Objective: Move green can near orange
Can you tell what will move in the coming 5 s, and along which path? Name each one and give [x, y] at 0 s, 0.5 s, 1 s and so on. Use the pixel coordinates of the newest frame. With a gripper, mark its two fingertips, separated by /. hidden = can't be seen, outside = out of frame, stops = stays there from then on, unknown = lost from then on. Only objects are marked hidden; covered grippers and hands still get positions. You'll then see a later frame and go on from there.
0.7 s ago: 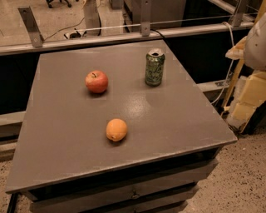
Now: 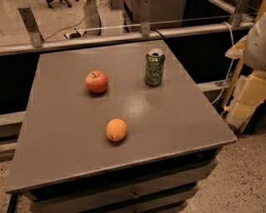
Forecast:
green can: [155, 67] [155, 67] [155, 67] [155, 67] [155, 67] [155, 67] [155, 67] [155, 65] [158, 66] [159, 72] [155, 83]
robot gripper: [231, 121]/[227, 55] [200, 98]/[203, 42] [168, 75]/[180, 29] [150, 67]/[166, 27] [145, 68]/[162, 33] [143, 70]/[160, 40] [144, 72]/[159, 47] [147, 64]/[152, 51] [150, 67]/[156, 50] [152, 74]/[157, 54] [148, 85]/[152, 65]

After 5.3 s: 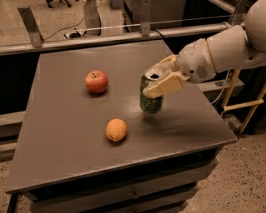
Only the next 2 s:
green can: [152, 91] [148, 101] [148, 105] stops
robot gripper: [145, 93]/[149, 72] [142, 104]/[145, 83] [145, 110]/[148, 82] [153, 113]/[155, 74] [160, 116]/[162, 66]

